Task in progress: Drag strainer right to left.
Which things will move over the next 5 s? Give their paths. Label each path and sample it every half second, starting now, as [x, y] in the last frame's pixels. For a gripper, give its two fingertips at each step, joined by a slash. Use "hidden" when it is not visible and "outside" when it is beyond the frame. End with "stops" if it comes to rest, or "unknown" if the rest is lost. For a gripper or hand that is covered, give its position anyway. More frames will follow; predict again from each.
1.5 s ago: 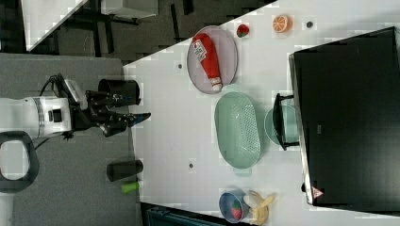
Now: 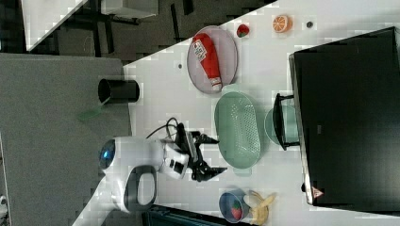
green oval strainer: [238, 130] [238, 130] [238, 130] [238, 130] [233, 132] [219, 137] [205, 142] [198, 140] [187, 139] [173, 140] [170, 141]
black robot gripper: [219, 142]/[227, 168] [225, 115]/[232, 140] [238, 121]/[244, 146] [239, 122]/[243, 146] [229, 121]/[233, 145] [213, 127]/[218, 151] [199, 133]/[203, 155] [197, 128]/[199, 150] [186, 128]/[188, 149] [171, 130]/[173, 150] [170, 134]/[171, 154]

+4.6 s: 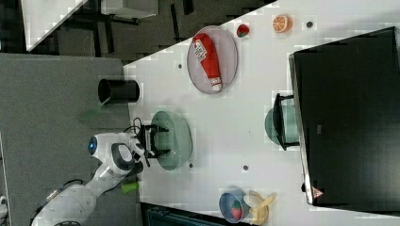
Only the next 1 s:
black robot gripper: [169, 130]/[171, 150] [170, 134]/[171, 154] [162, 140]/[162, 161]

